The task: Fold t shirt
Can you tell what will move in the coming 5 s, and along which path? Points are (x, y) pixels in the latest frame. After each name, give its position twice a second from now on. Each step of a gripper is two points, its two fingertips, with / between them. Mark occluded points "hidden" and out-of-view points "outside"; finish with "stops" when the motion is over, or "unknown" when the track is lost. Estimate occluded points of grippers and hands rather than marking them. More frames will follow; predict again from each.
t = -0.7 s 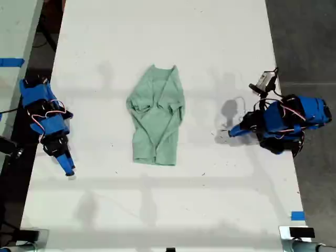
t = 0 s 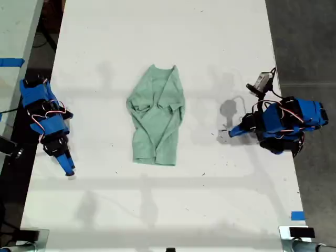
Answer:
green t-shirt: (156, 116) (156, 116) (156, 116) (156, 116) (156, 116) (156, 116) (156, 116) (156, 116) (157, 117) (157, 108) (155, 94)
robot's left gripper: (71, 171)/(70, 175) (98, 151)/(98, 153) (105, 84)/(107, 81) (70, 66)/(70, 58) (109, 93)/(112, 87) (117, 117)/(117, 116) (133, 135)/(143, 134) (132, 147)/(143, 147) (147, 154)/(148, 154) (146, 149)/(146, 149) (144, 102)/(145, 102)
robot's right gripper: (233, 136)/(233, 136) (233, 137)/(232, 137) (222, 110)/(218, 109) (201, 109)/(196, 109) (202, 112)/(198, 112) (190, 124)/(184, 124) (183, 139)/(170, 141) (180, 150)/(168, 151) (177, 154)/(176, 154) (171, 144)/(170, 144) (163, 105)/(162, 105)

